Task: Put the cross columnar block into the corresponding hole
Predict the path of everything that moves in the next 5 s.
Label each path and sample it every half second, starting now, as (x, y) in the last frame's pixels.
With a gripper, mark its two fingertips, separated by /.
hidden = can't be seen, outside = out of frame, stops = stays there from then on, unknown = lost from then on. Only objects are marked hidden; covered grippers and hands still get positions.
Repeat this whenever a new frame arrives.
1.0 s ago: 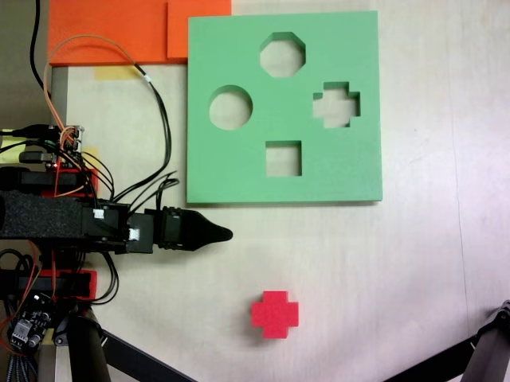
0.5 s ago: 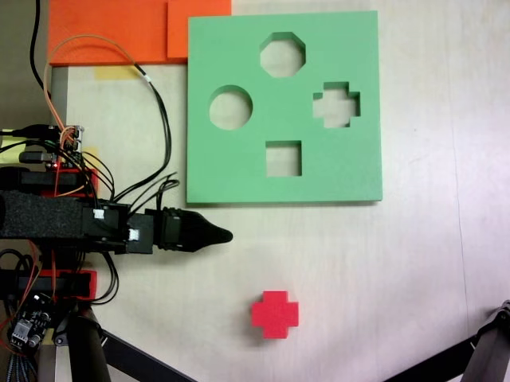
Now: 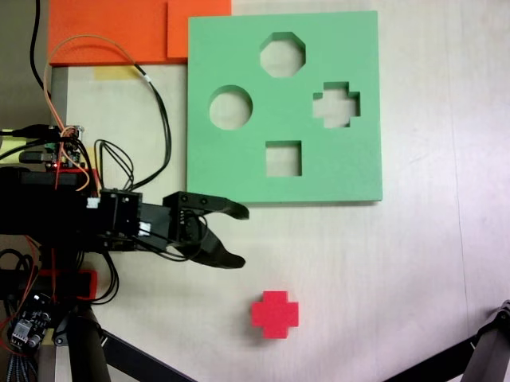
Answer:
red cross-shaped block: (276, 314) (276, 314) (276, 314) (275, 316) (273, 313) (267, 300) (279, 230) (316, 140) (330, 99) (334, 100) (335, 100)
black robot gripper: (248, 214)/(244, 263) (229, 227)/(224, 276) (255, 272)/(251, 327) (272, 289)/(268, 342) (270, 289)/(264, 340) (263, 274)/(254, 324) (270, 203)/(257, 254) (302, 115)/(299, 165) (314, 76)/(315, 124) (321, 77)/(319, 125) (331, 76)/(330, 125)

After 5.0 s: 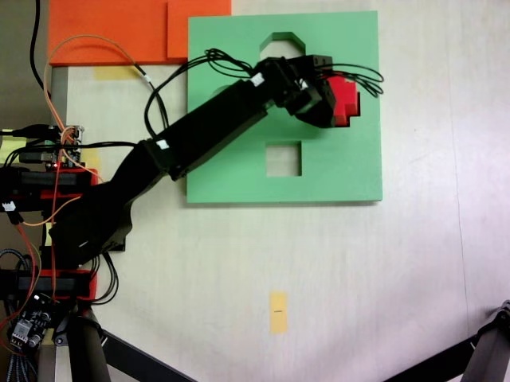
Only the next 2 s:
black robot gripper: (331, 76)/(330, 125) (302, 153)/(306, 184) (275, 217)/(282, 233) (252, 229)/(256, 238) (230, 240)/(231, 243)

